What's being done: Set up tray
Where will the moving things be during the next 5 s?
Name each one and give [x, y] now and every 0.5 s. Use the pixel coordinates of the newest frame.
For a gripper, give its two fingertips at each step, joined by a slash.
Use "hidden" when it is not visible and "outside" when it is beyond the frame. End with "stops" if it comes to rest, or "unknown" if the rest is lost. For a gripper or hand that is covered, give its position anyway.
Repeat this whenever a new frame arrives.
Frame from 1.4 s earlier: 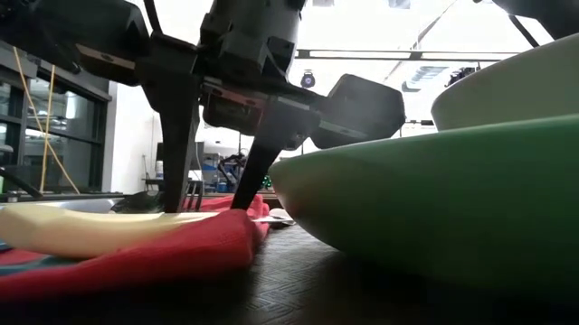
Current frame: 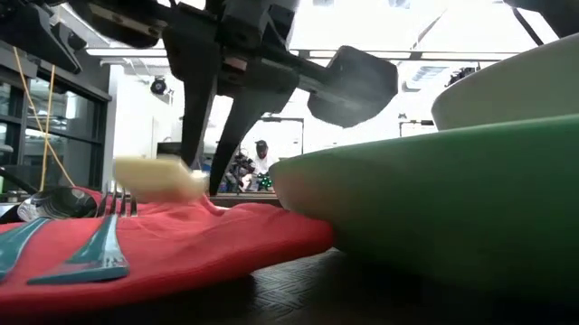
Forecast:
knife with cream handle: [163, 180] [190, 170] [217, 160] [227, 177] [221, 203] [213, 222] [205, 231] [196, 233] stops
robot's right gripper: [189, 185]/[192, 186] [197, 151]/[199, 152] [197, 151]/[198, 152] [189, 178]/[191, 179] [182, 208]/[184, 209] [175, 205]/[200, 212] [176, 204]/[189, 209] [187, 207]/[188, 207] [182, 202]/[183, 202] [217, 157]/[222, 158] [187, 164]/[224, 176]

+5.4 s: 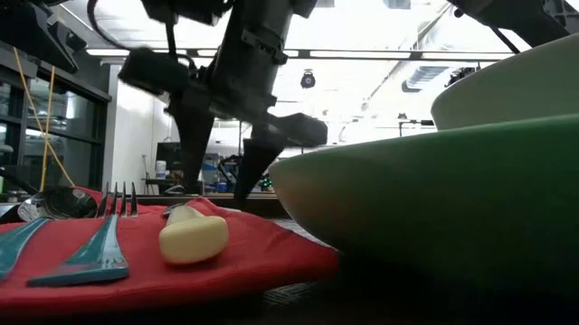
knife with cream handle: [192, 233] [194, 233] [192, 234] [183, 236] [175, 238] [175, 239] [177, 239] [184, 237] [182, 238] [177, 239] [172, 239]
fork with teal handle: [100, 247] [100, 247] [102, 246] [97, 247] [93, 248] [98, 248] [103, 248] [113, 245] [111, 246] [106, 247] [102, 247]
spoon with teal handle: [33, 224] [33, 224] [40, 224] [47, 222] [55, 222] [67, 224] [75, 225] stops
robot's right gripper: [187, 193]/[228, 203] [184, 218]/[225, 225] [206, 224]/[219, 226] [219, 227]/[219, 227] [242, 222]/[242, 222] [246, 209]/[246, 209] [259, 210]/[259, 210] [260, 209]/[260, 209] [261, 209]/[261, 209] [261, 209]/[261, 209] [239, 181]/[266, 185]

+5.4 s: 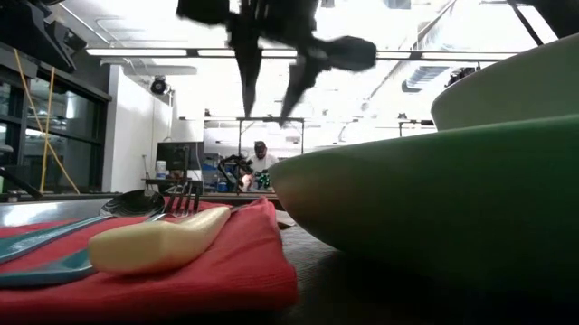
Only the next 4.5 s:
robot's left gripper: [73, 73]/[66, 70] [90, 61]/[84, 58] [124, 16]/[119, 12] [132, 25]/[128, 20] [149, 43]/[147, 40] [158, 70]/[157, 68] [159, 78]/[159, 76] [159, 85]/[158, 83] stops
robot's right gripper: [250, 123]/[276, 128] outside outside outside [474, 1]/[474, 1] [457, 34]/[457, 34] [449, 56]/[449, 56] stops

